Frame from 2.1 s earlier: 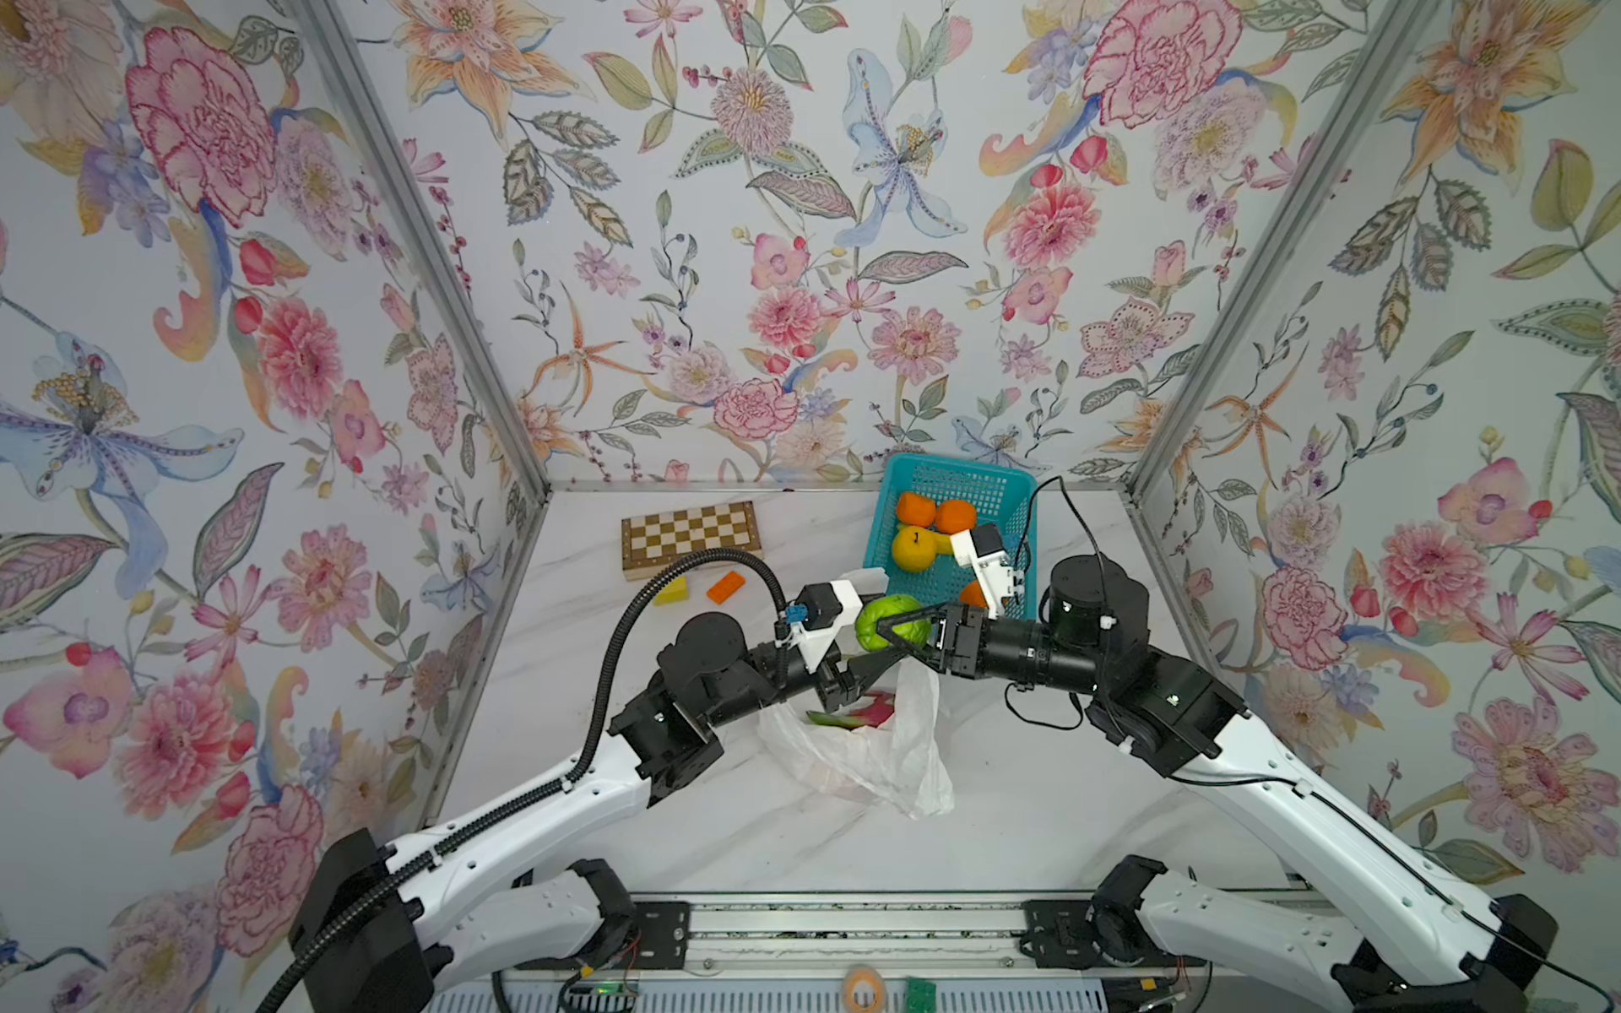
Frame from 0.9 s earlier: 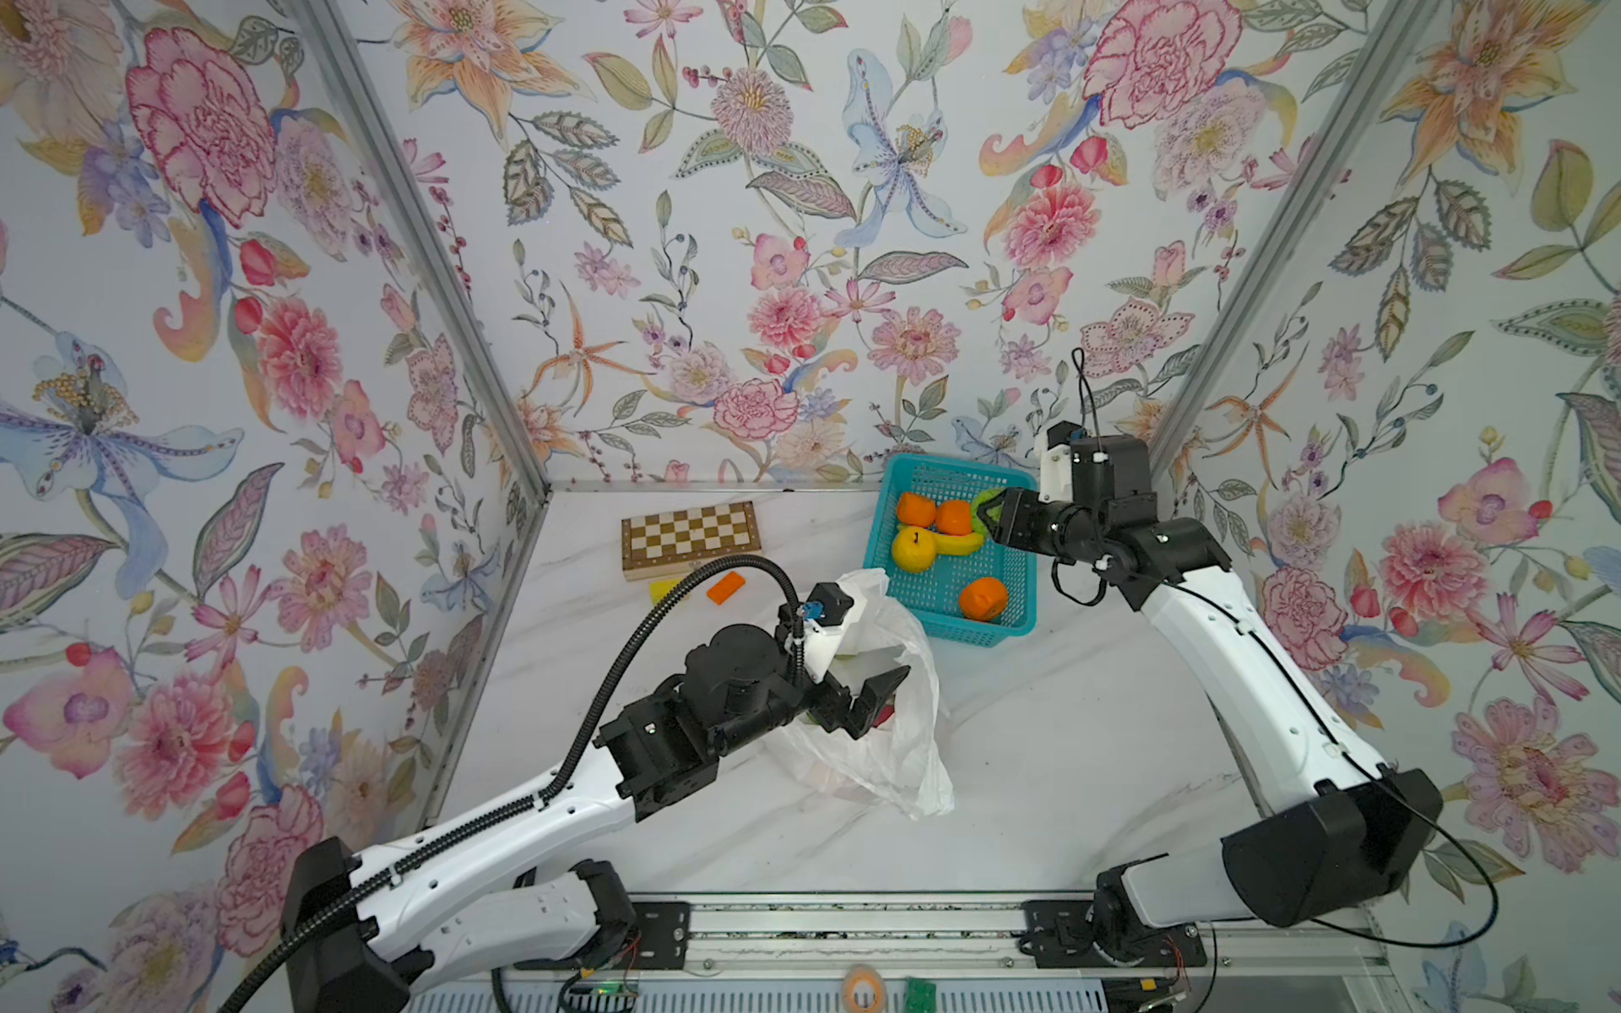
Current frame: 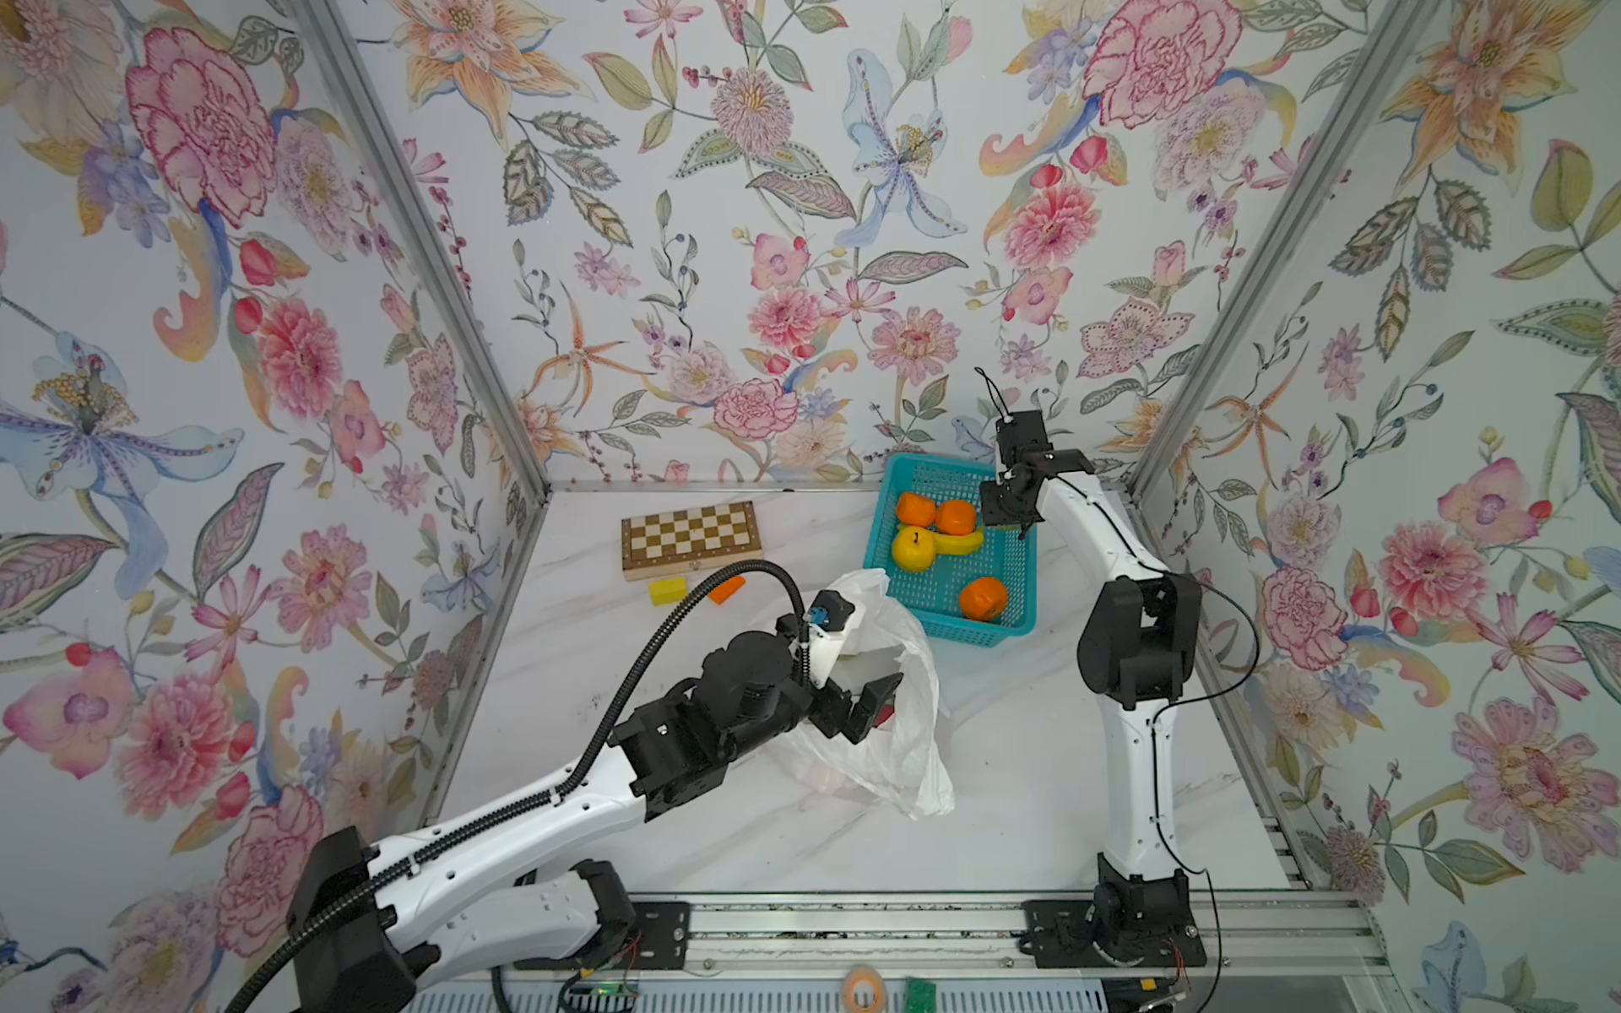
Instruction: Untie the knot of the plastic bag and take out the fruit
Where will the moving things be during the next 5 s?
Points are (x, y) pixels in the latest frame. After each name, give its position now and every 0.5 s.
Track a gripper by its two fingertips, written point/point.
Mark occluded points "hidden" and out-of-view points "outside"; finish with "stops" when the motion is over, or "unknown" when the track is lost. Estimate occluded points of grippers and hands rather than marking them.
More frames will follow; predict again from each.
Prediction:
robot's left gripper: (843, 627)/(900, 678) (838, 625)/(897, 673) (819, 627)/(881, 665) (806, 660)/(856, 679) (819, 678)/(859, 692) (798, 690)/(832, 695) (789, 693)/(823, 696) (808, 653)/(845, 657) (816, 640)/(864, 648) (823, 614)/(868, 625) (843, 627)/(864, 633)
robot's right gripper: (994, 508)/(1020, 505) (984, 523)/(1015, 516) (993, 500)/(1044, 491) (978, 537)/(1039, 528) (916, 625)/(965, 594) (868, 691)/(887, 626) (867, 619)/(867, 619) (859, 590)/(859, 590) (862, 573)/(862, 573) (869, 574)/(869, 574) (887, 580)/(887, 580)

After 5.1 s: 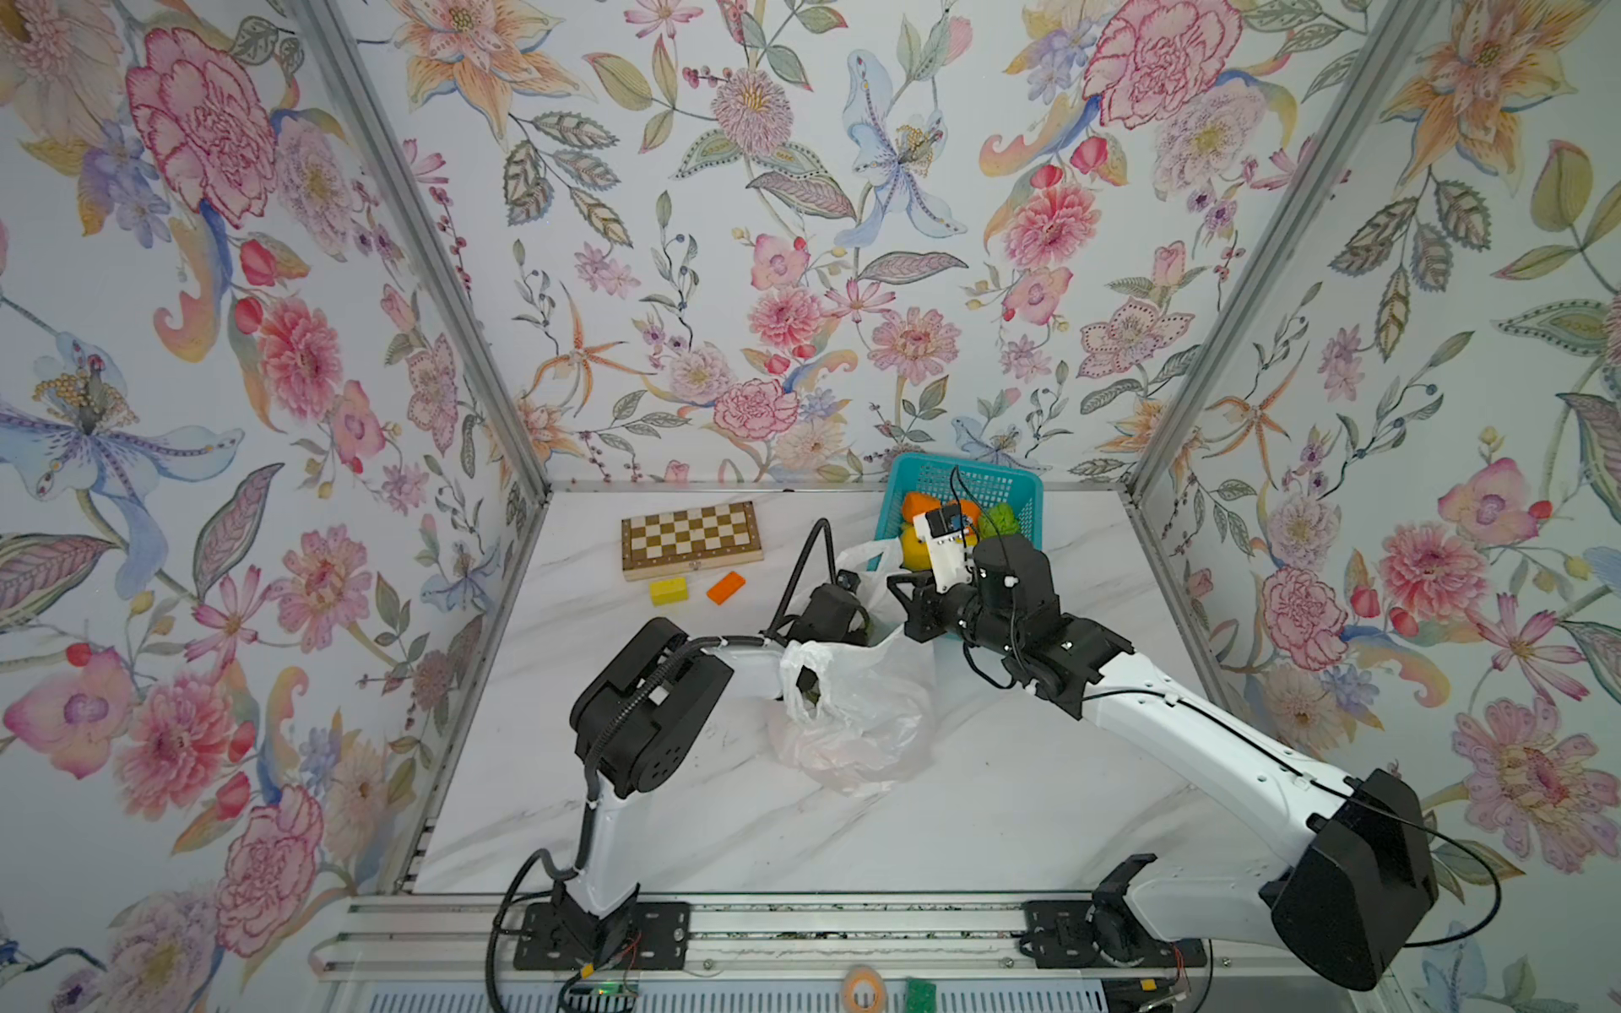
white plastic bag: (854, 681) (843, 690) (835, 693) (832, 693) (827, 690) (834, 686) (838, 686) (836, 684) (824, 680) (810, 675) (796, 670)
robot's left gripper: (841, 635)/(862, 642) (834, 646)/(858, 654) (823, 642)/(847, 650) (822, 644)/(846, 651) (829, 633)/(853, 642) (836, 640)/(860, 648) (839, 642)/(862, 650) (839, 643)/(862, 651) (845, 644)/(866, 653) (837, 643)/(875, 658) (801, 631)/(851, 655)
robot's right gripper: (889, 580)/(889, 580) (888, 612)/(896, 610) (878, 668)/(915, 651) (880, 662)/(916, 624) (856, 748)/(869, 724) (876, 731)/(900, 709) (860, 662)/(877, 661) (847, 629)/(873, 640) (837, 622)/(859, 632) stops

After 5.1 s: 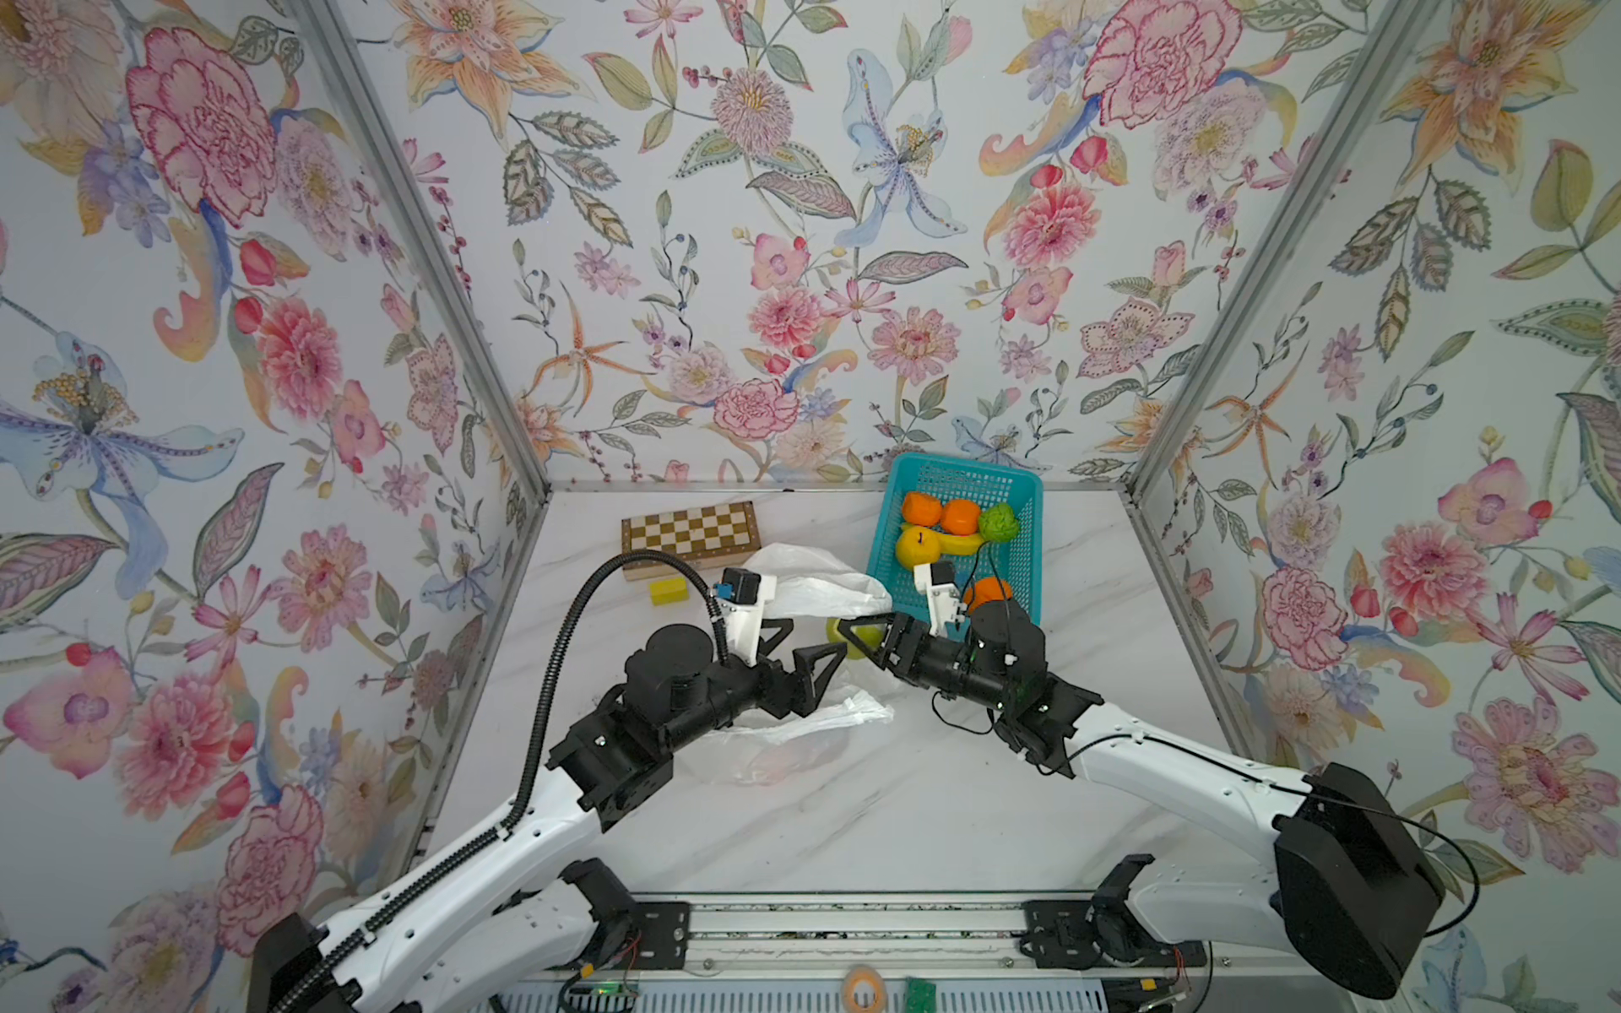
yellow-green pear: (859, 638) (842, 657) (859, 637) (893, 597) (916, 575) (919, 583) (910, 586) (905, 589) (907, 582) (914, 562) (926, 568)
robot's left gripper: (795, 625)/(845, 648) (802, 575)/(832, 574) (783, 572)/(787, 571) (782, 575)/(798, 573) (841, 547)/(891, 572) (801, 522)/(859, 571) (847, 538)/(880, 601) (887, 560)/(902, 624) (902, 565)/(912, 607) (908, 544)/(920, 584) (925, 543)/(935, 582)
robot's right gripper: (844, 625)/(861, 634) (829, 658)/(847, 662) (854, 654)/(864, 645) (905, 592)/(915, 591) (909, 579)/(924, 588) (909, 582)/(925, 593) (901, 587)/(916, 597) (896, 589)/(907, 600) (896, 585)/(907, 600) (937, 572)/(950, 588) (903, 560)/(911, 575)

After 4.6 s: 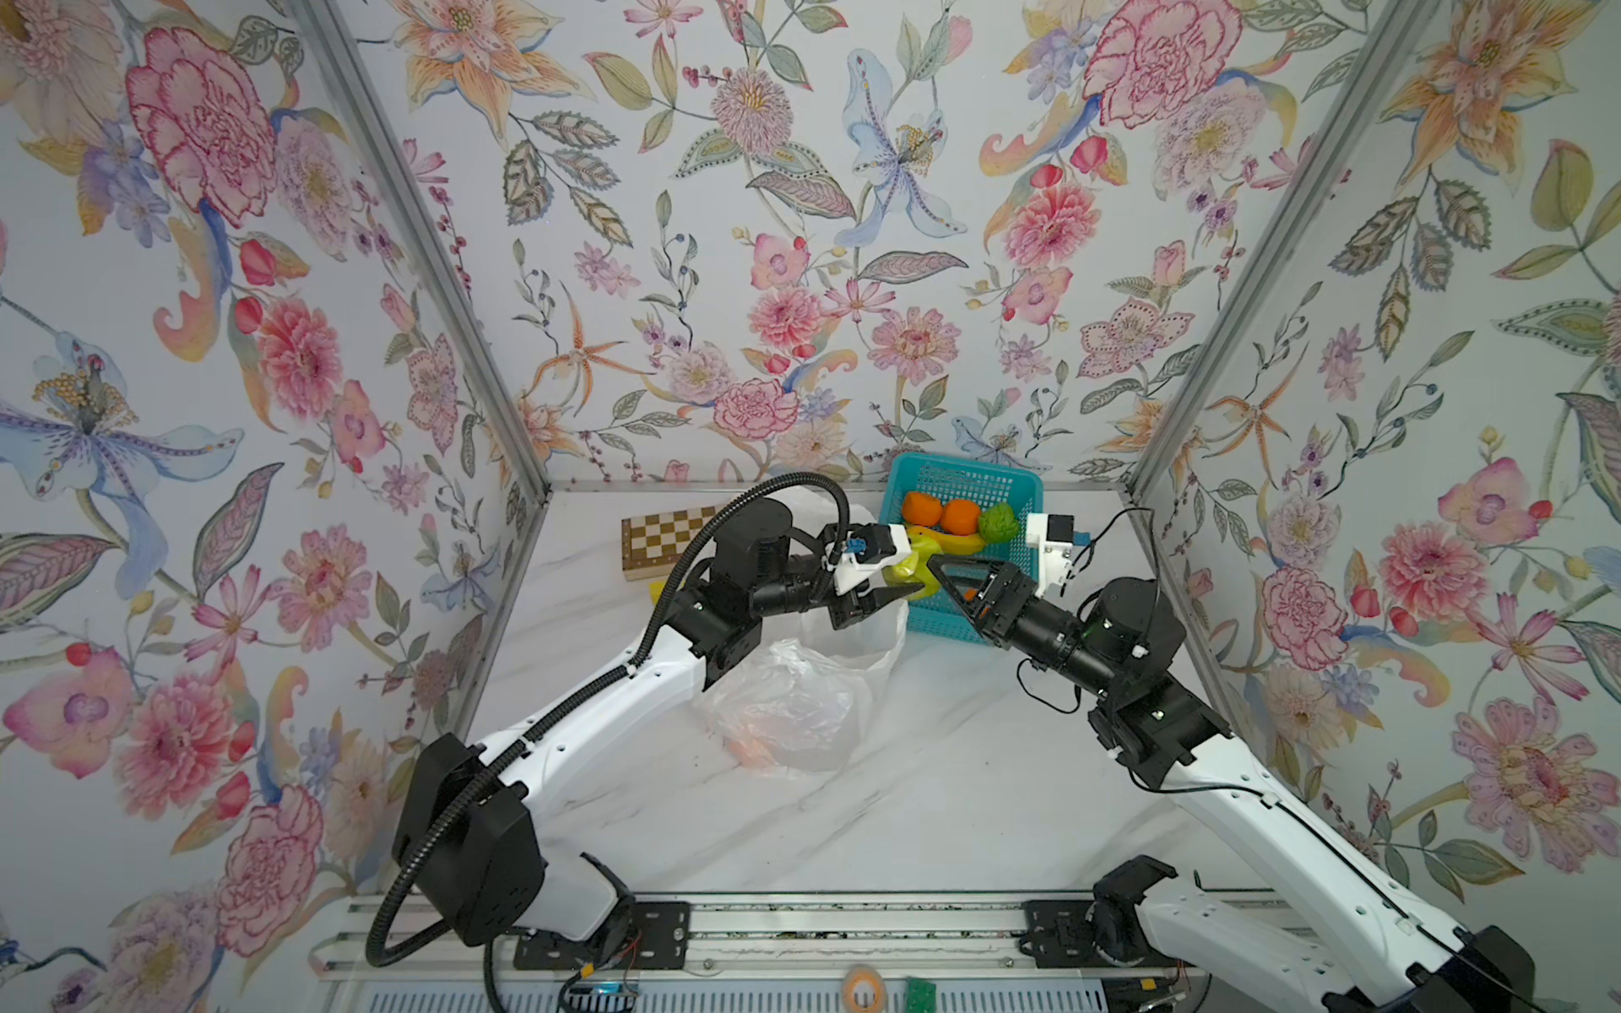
round green fruit: (998, 524) (998, 524) hidden hidden hidden hidden hidden hidden (968, 572) stops
yellow-green pear: (914, 562) (929, 570) (964, 530) (973, 522) (949, 563) (931, 602) (929, 610) hidden (922, 613) stops
robot's left gripper: (911, 545)/(922, 585) (925, 542)/(936, 581) (910, 533)/(934, 611) (850, 542)/(902, 606) (798, 573)/(858, 625) (780, 582)/(844, 628) (761, 581)/(825, 613) (743, 668)/(785, 677) (753, 762)/(776, 764) (759, 691)/(800, 696) (767, 642)/(806, 648)
robot's right gripper: (935, 567)/(946, 581) (903, 562)/(910, 574) (932, 539)/(941, 552) (947, 511)/(974, 525) (914, 577)/(946, 570) (905, 609)/(945, 602) (914, 567)/(965, 560) (881, 576)/(931, 577) (820, 678)/(879, 675) (833, 719)/(857, 714) (841, 705)/(883, 705)

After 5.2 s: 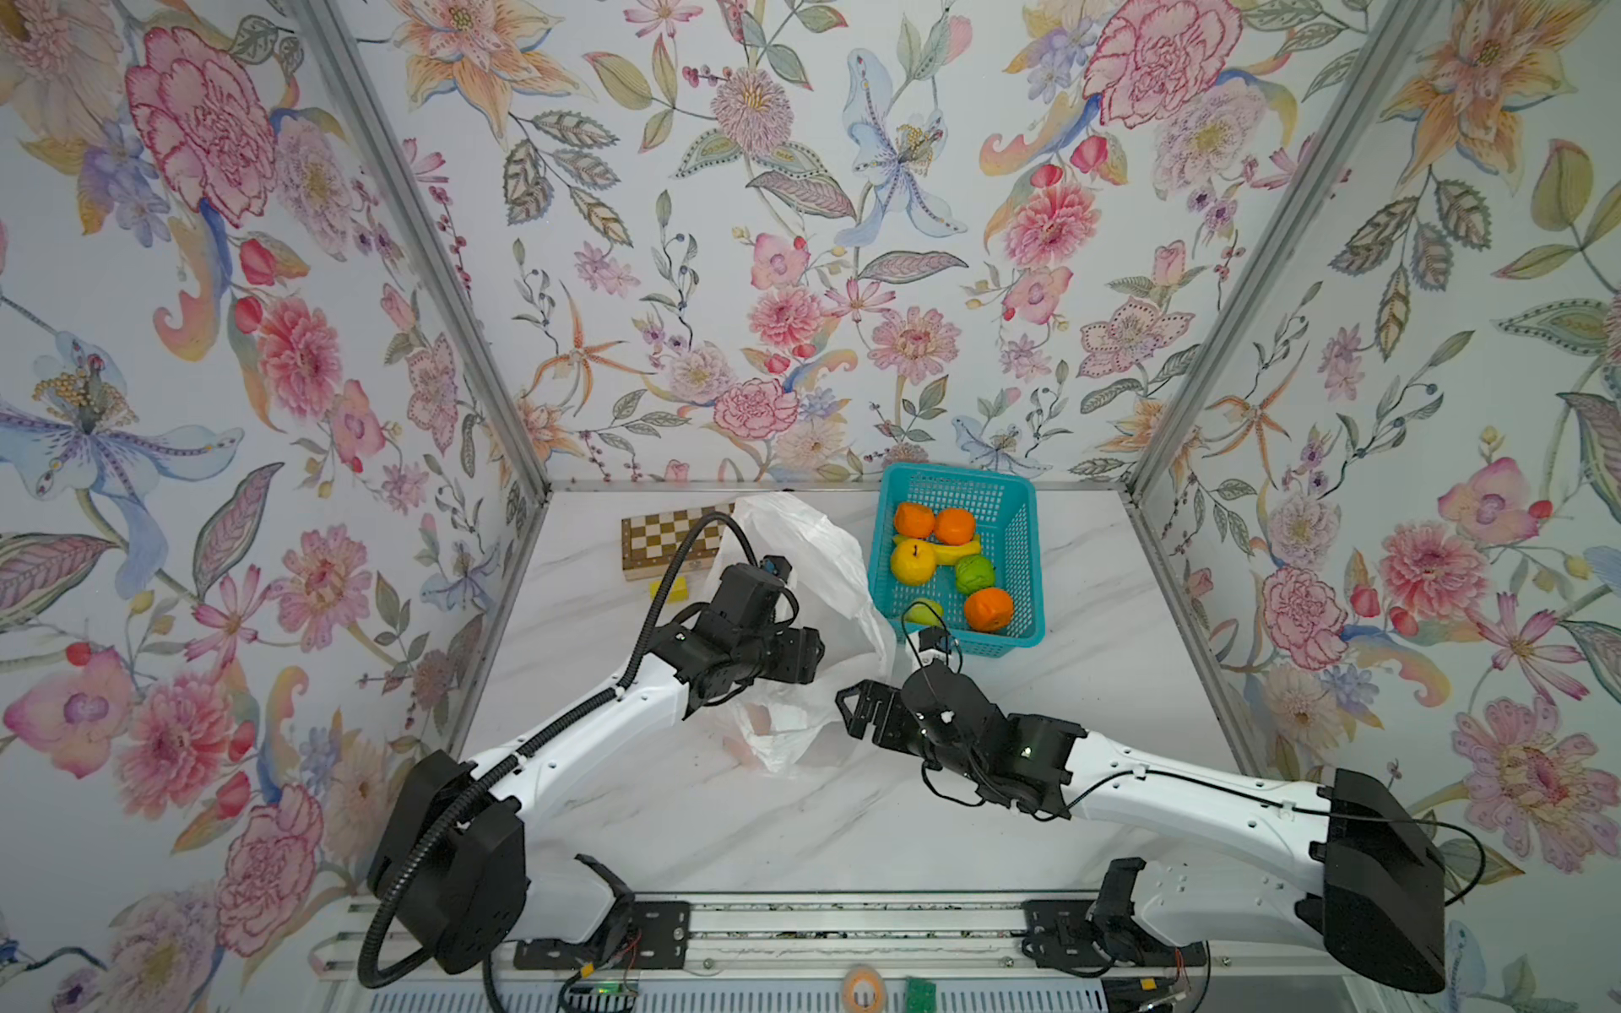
white plastic bag: (800, 638) (795, 651) (793, 669) (788, 677) (788, 679) (787, 679) (786, 679) (786, 684) stops
robot's left gripper: (778, 643)/(823, 651) (775, 677)/(806, 677) (780, 663)/(823, 667) (777, 677)/(826, 690) (781, 688)/(836, 708) (791, 690)/(832, 709) (808, 687)/(830, 693) (771, 698)/(811, 688) (756, 744)/(806, 729) (748, 742)/(805, 716) (743, 726)/(799, 697)
robot's right gripper: (837, 696)/(886, 710) (812, 707)/(835, 732) (834, 768)/(834, 768) (831, 768)/(831, 768) (840, 764)/(840, 764) (849, 753)/(849, 753) (851, 745)/(851, 745) (837, 758)/(837, 758) (829, 770)/(829, 770) (786, 762)/(824, 751) (801, 760)/(807, 760)

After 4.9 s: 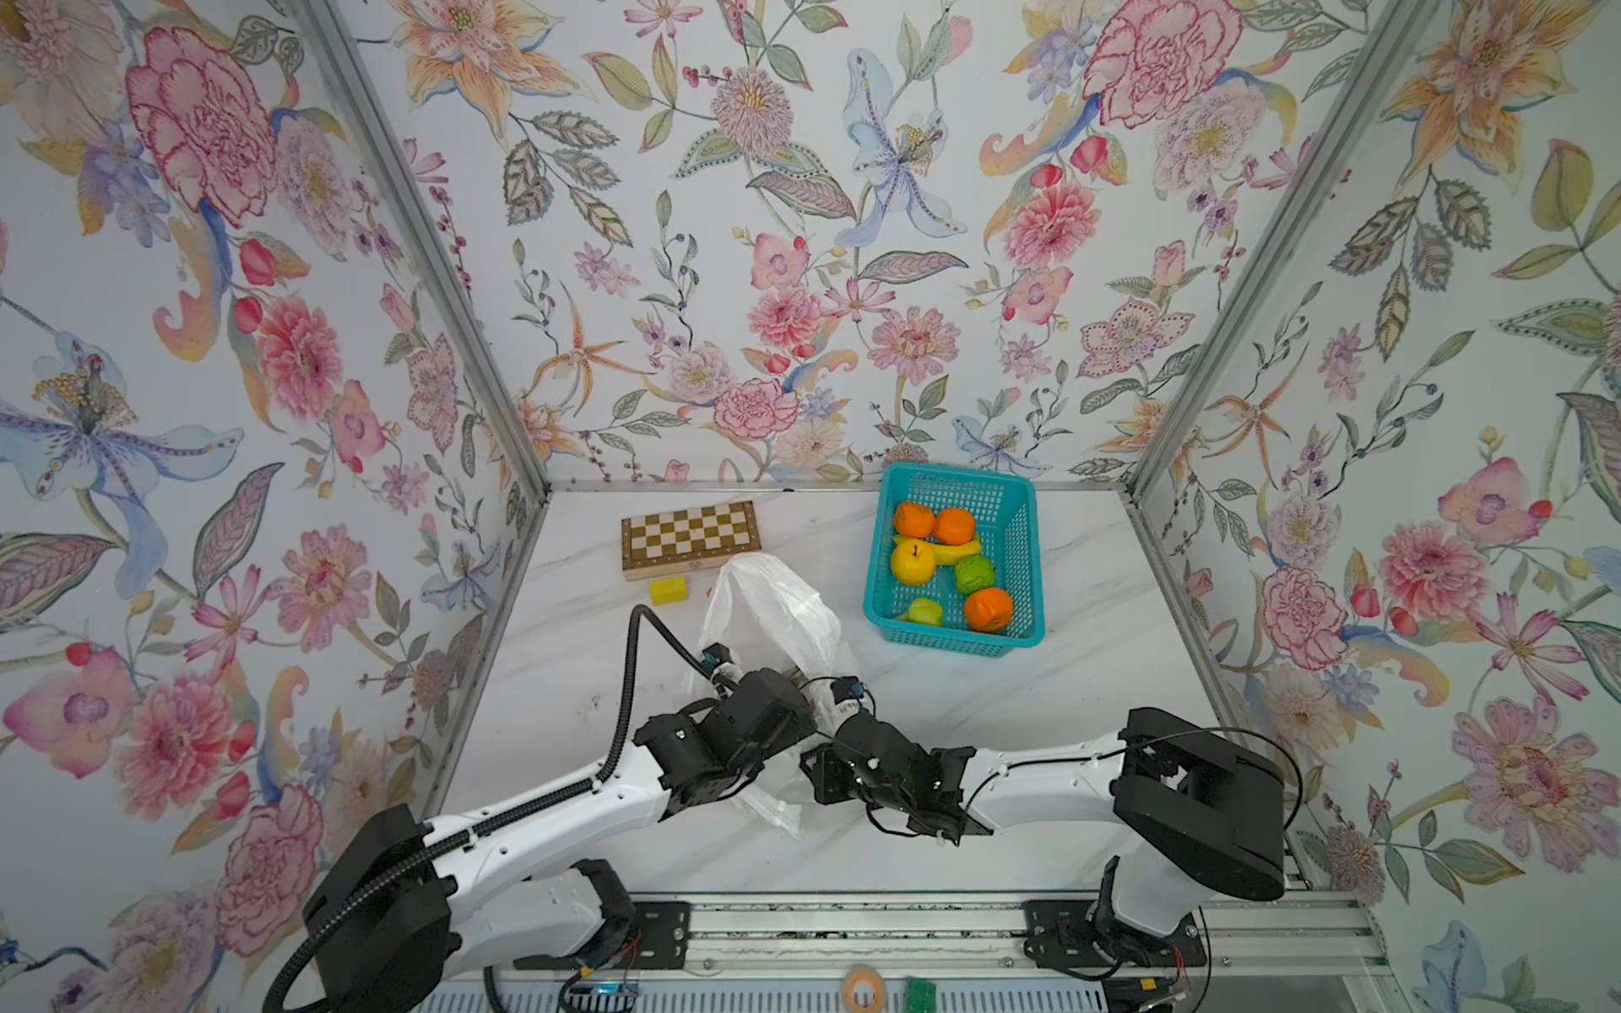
white plastic bag: (778, 691) (779, 696) (778, 699) (780, 678) (783, 680) (791, 692) (807, 686) (815, 688) stops
pink dragon fruit: (790, 707) hidden hidden (803, 691) (800, 698) (801, 699) (819, 692) (803, 647) (798, 612) (834, 592) (876, 566)
robot's left gripper: (749, 731)/(803, 701) (752, 689)/(812, 692) (759, 707)/(813, 718) (775, 693)/(819, 699) (773, 674)/(819, 674) (783, 687)/(825, 693) (810, 674)/(847, 694) (788, 643)/(827, 672) (759, 608)/(803, 629) (820, 580)/(854, 615) (872, 545)/(900, 589)
robot's right gripper: (795, 758)/(801, 757) (811, 770)/(817, 769) (813, 770)/(821, 769) (814, 746)/(838, 745) (849, 717)/(866, 720) (846, 679)/(890, 683) (862, 614)/(900, 623) (852, 639)/(891, 656) (865, 601)/(896, 619) (920, 581)/(940, 591) (905, 585)/(917, 580)

